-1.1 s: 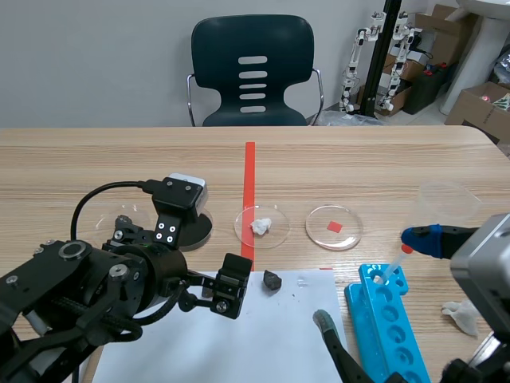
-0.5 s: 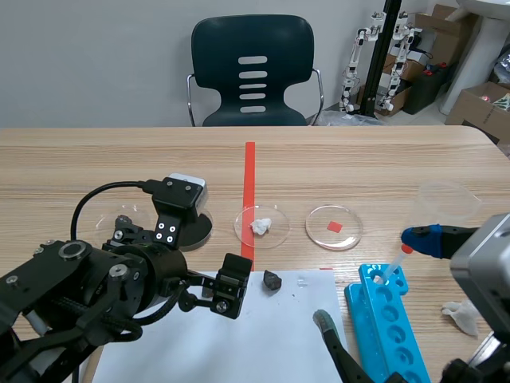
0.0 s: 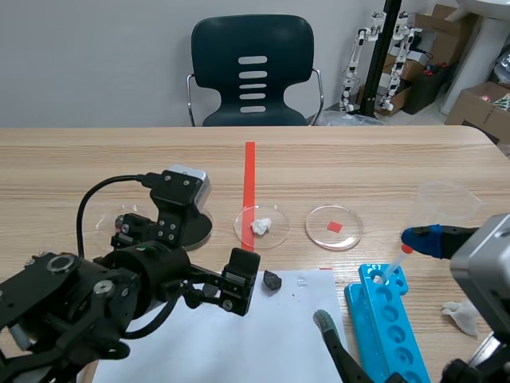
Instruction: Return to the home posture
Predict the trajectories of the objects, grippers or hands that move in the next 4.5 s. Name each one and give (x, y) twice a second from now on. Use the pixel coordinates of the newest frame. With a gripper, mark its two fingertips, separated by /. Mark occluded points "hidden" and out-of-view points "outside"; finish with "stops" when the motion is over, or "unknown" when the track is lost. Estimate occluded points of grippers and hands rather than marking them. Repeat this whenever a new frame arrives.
robot's left gripper: (186, 239)/(247, 256) (163, 236)/(220, 271) (74, 233)/(128, 270) (66, 230)/(123, 298) (70, 236)/(127, 317) (70, 236)/(127, 317) (70, 236)/(127, 317) (71, 241)/(126, 322) stops

